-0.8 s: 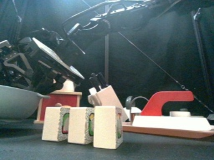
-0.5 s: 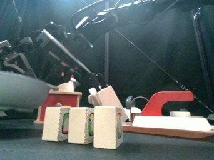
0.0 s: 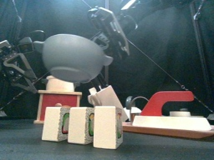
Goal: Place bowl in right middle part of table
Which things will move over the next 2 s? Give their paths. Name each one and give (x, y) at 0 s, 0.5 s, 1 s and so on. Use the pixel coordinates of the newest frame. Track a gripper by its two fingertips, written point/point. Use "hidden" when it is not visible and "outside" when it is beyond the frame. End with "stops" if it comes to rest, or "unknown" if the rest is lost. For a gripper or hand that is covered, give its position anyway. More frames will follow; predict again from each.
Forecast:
gray bowl with handles: (73, 58) (130, 66) (173, 83) (187, 103) (188, 106)
right gripper: (83, 55)/(86, 58) (137, 63)/(140, 65) (176, 79)/(180, 81) (188, 99)/(192, 100) (190, 102)/(194, 104)

